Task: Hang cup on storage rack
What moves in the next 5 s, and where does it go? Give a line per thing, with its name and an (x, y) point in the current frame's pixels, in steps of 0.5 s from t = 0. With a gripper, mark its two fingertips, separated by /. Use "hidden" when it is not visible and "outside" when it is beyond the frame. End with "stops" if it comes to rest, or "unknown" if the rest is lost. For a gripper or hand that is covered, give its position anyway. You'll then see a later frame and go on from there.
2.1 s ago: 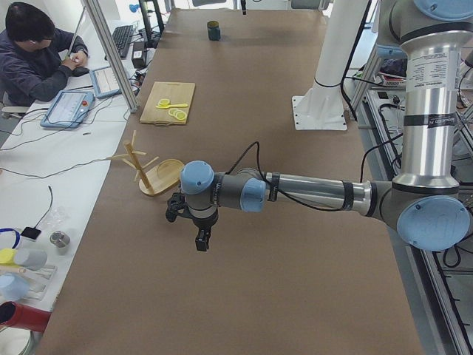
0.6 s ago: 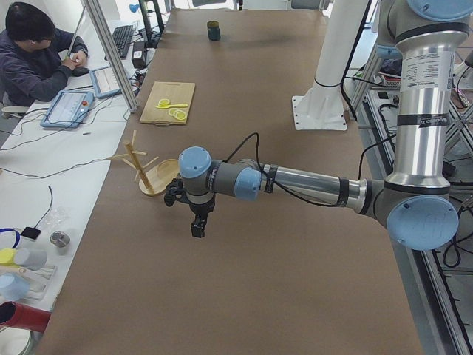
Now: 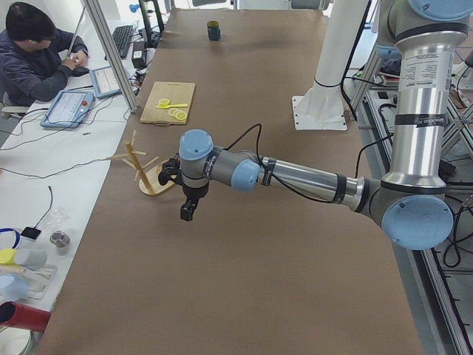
robot's left gripper: (190, 219)/(201, 198) (176, 208)/(192, 190) (175, 209)/(192, 192) (176, 211)/(193, 193) (176, 212)/(193, 194) (177, 213)/(193, 195) (179, 216)/(195, 198) stops
robot's right gripper: (231, 8)/(228, 2) (230, 9)/(226, 2) (232, 13)/(227, 6) (233, 21)/(228, 15) (231, 26)/(226, 20) (230, 29)/(225, 23) (227, 33)/(221, 27) (225, 39)/(220, 33) stops

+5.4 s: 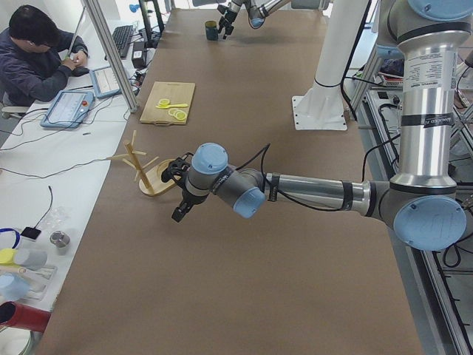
robot's right gripper: (222, 42)/(218, 37) (221, 42)/(217, 38) (218, 43)/(215, 39) (218, 43)/(215, 40) (216, 43)/(214, 40) (216, 38)/(213, 35) (216, 31)/(213, 28) stops

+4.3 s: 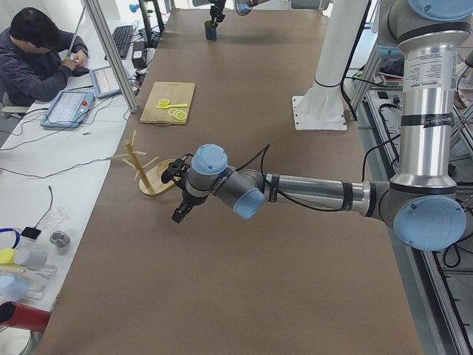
dark teal mug with yellow interior: (211, 30) (211, 30) (210, 31) (209, 33) (209, 35) (213, 42) (223, 57) (228, 74) (229, 89) (230, 99) (232, 110)
robot's right gripper: (215, 30)/(211, 27) (216, 32)/(212, 29) (216, 31)/(213, 29) (210, 27)/(209, 27) (207, 29)/(207, 29) (212, 39)/(212, 39) (222, 55)/(222, 55) (231, 74)/(231, 74) (228, 91)/(228, 91) (232, 102)/(232, 101) (230, 107)/(230, 106)

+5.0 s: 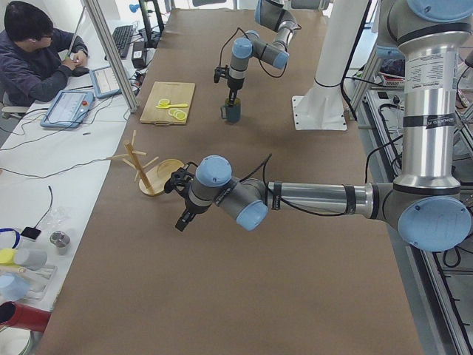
robot's left gripper: (182, 226)/(197, 206) (181, 225)/(197, 205) (181, 202)/(198, 186) (192, 171)/(209, 158) (193, 146)/(209, 138) (196, 132)/(211, 126) (207, 124)/(223, 118) (209, 119)/(224, 115) (213, 118)/(227, 114) (216, 117)/(229, 113) (220, 117)/(226, 115)
robot's right gripper: (230, 107)/(230, 106) (224, 103)/(225, 96) (211, 77)/(211, 67) (204, 55)/(202, 46) (207, 32)/(204, 25) (214, 14)/(211, 7) (221, 12)/(218, 5) stops

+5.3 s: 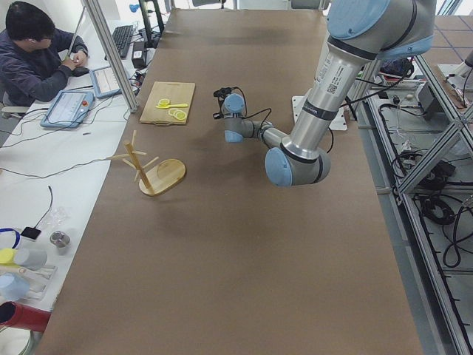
dark teal mug with yellow interior: hidden hidden hidden hidden (205, 83) (188, 84) (171, 86) (161, 93) (155, 104) (149, 115) (145, 118)
robot's left gripper: (222, 117)/(225, 116) (223, 116)/(224, 115) (219, 113)/(220, 112) (213, 106)/(214, 106) (211, 96)/(211, 95) (202, 87)/(201, 86) (184, 87)/(183, 87) (176, 97)/(176, 96) (174, 107)/(173, 107) (165, 117)/(164, 117) (160, 123)/(159, 122)

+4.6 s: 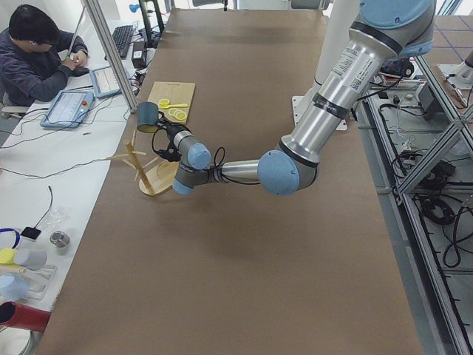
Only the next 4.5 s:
dark teal mug with yellow interior: (148, 117) (144, 118) (140, 118) (136, 119) (131, 119) (129, 118) (132, 114) (136, 111) (139, 111) (141, 115)
robot's left gripper: (164, 119)/(163, 118) (160, 123)/(159, 122) (157, 117)/(156, 117) (156, 114)/(155, 114) (146, 116)/(145, 116) (143, 120)/(142, 120) (146, 122)/(145, 122) (147, 111)/(146, 111) (157, 111)/(156, 111) (158, 116)/(157, 116)

